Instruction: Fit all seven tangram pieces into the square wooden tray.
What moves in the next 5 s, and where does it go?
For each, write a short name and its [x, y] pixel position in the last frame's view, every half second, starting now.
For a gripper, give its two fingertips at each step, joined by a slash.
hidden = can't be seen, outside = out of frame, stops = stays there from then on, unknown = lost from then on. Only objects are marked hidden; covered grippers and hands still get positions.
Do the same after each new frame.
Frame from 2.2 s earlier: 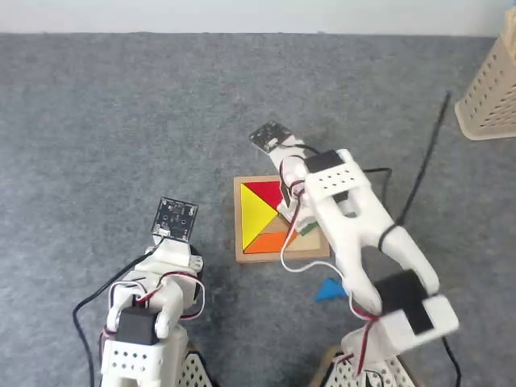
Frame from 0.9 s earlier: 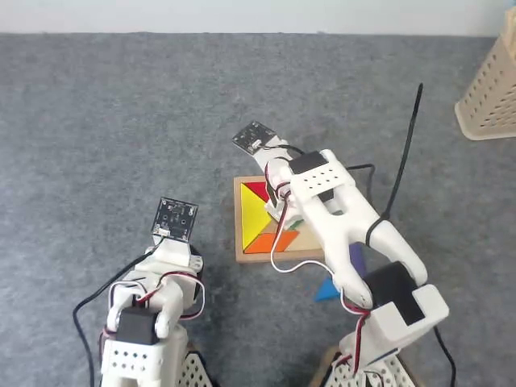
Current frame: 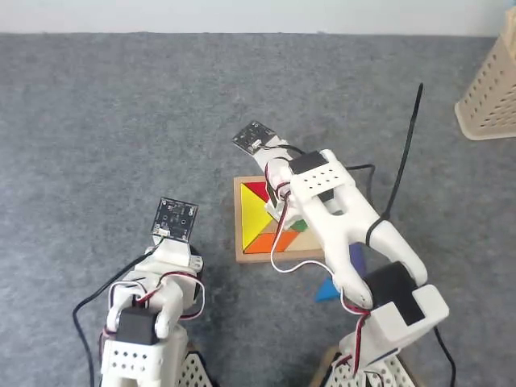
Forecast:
purple triangle piece: [356, 263] hidden hidden [356, 263] [356, 263] [356, 263] [360, 259] [370, 250] [377, 245] [374, 242] [373, 239]
right gripper: [284, 222]/[307, 204] [297, 214]/[318, 198] [295, 216]/[315, 201] [300, 217]/[320, 203] [325, 239]/[346, 225] [343, 268]/[364, 253] [349, 263]/[370, 250] [363, 251]/[383, 243] [369, 243]/[387, 238] [363, 236]/[382, 233] [365, 233]/[378, 232]

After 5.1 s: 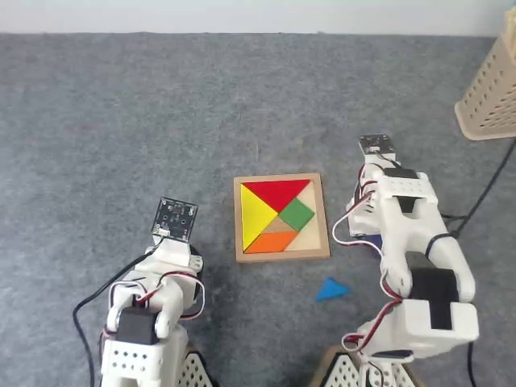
purple triangle piece: [373, 239] [364, 217] [331, 211] [314, 222] [296, 223] [282, 222] [289, 221] [299, 221] [299, 226] [300, 235] [302, 241]
right gripper: [365, 233]/[377, 231] [357, 211]/[369, 208] [324, 203]/[335, 201] [307, 215]/[318, 213] [289, 215]/[301, 215] [277, 212]/[289, 213] [285, 210]/[296, 209] [296, 210]/[307, 207] [300, 211]/[311, 208] [304, 218]/[315, 215] [300, 230]/[311, 226]

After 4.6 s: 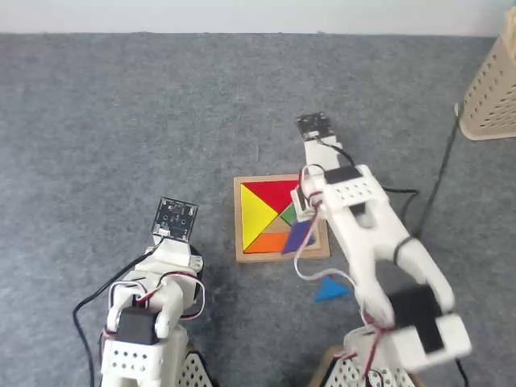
purple triangle piece: [300, 237] [303, 242] [306, 249] [311, 255] [310, 255] [303, 255] [301, 249] [301, 246] [301, 245] [305, 240] [307, 236]
right gripper: [305, 219]/[316, 216] [300, 233]/[310, 229] [305, 239]/[315, 234] [316, 245]/[326, 242] [323, 268]/[331, 263] [318, 261]/[327, 255] [314, 251]/[323, 246] [302, 247]/[310, 242] [297, 247]/[305, 242] [309, 238]/[318, 234] [322, 229]/[331, 227]

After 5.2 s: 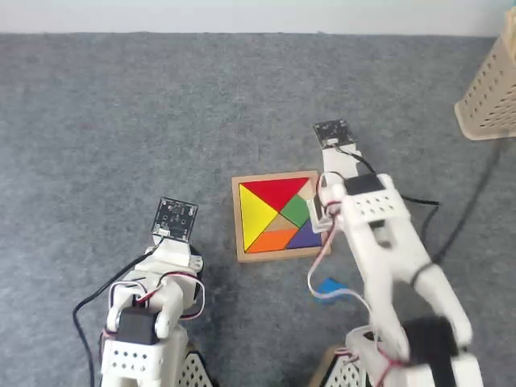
right gripper: [327, 227]/[335, 225] [327, 272]/[336, 264] [327, 291]/[334, 275] [329, 298]/[331, 279] [328, 298]/[327, 280] [332, 285]/[335, 267] [333, 282]/[338, 265] [332, 288]/[338, 272] [331, 294]/[337, 278] [331, 293]/[338, 279] [334, 260]/[339, 247]

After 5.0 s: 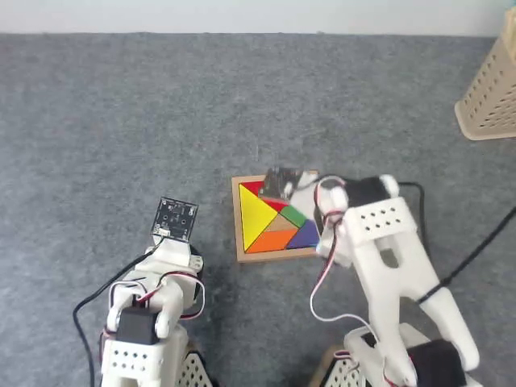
small blue triangle piece: hidden [310, 213] [303, 212] [296, 211] [296, 206] [299, 196] [298, 189] hidden [305, 191] stops
right gripper: [334, 260]/[339, 247] [308, 213]/[313, 200] [303, 215]/[310, 203] [298, 216]/[308, 206] [299, 213]/[310, 204] [305, 202]/[316, 193] [301, 193]/[312, 185] [288, 193]/[299, 186] [288, 192]/[298, 186] [298, 189]/[308, 183] [317, 185]/[326, 181]

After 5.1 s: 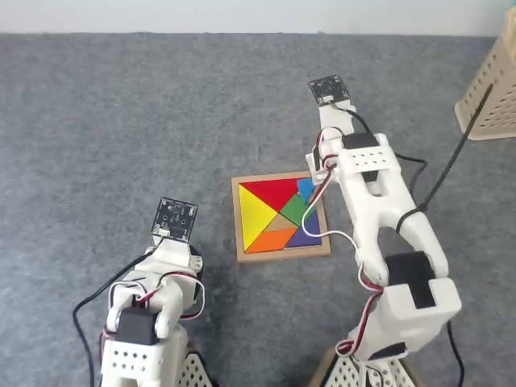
right gripper: [321, 184]/[330, 181] [313, 197]/[321, 192] [305, 209]/[313, 204] [306, 209]/[314, 204] [310, 207]/[318, 201] [312, 199]/[320, 194] [313, 191]/[321, 187] [310, 194]/[318, 191] [312, 196]/[320, 193] [321, 207]/[329, 204] [327, 228]/[335, 225]

